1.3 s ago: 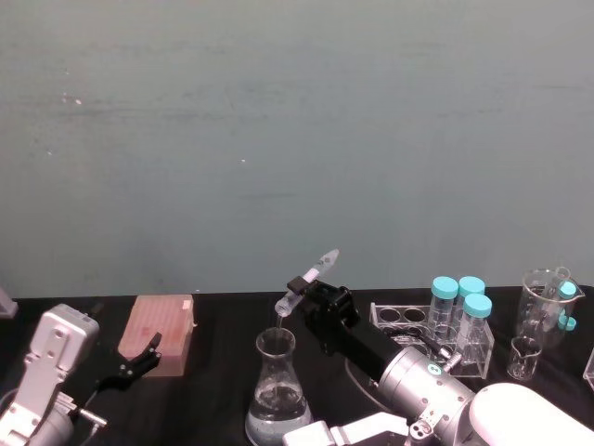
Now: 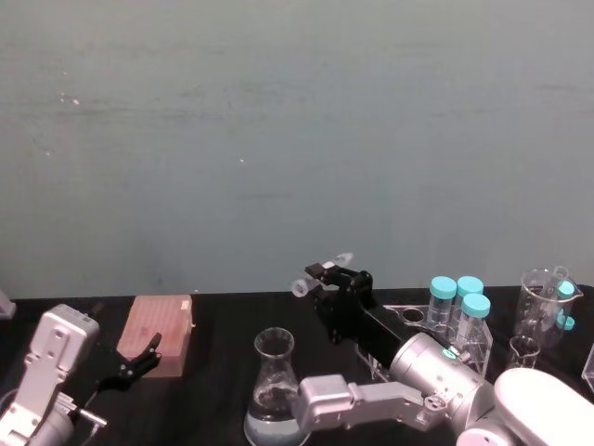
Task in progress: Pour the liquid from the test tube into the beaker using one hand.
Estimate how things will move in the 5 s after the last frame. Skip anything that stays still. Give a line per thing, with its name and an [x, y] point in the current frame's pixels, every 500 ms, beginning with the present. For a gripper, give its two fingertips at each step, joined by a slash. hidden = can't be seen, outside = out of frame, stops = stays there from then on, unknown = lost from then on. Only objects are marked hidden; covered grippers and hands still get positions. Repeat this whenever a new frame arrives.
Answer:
clear plastic test tube: [319, 275] [338, 271] [353, 275] [370, 287] [380, 296] [383, 305] [384, 311] [385, 312] [387, 313] [388, 317] [387, 325]
right gripper: [316, 288]/[310, 269] [327, 280]/[330, 260] [335, 272]/[348, 256] [354, 282]/[369, 267] [365, 290]/[382, 277] [369, 298]/[386, 285] [370, 303]/[388, 291] [372, 305]/[390, 293] [374, 305]/[393, 293] [370, 310]/[396, 290] [362, 318]/[400, 285]

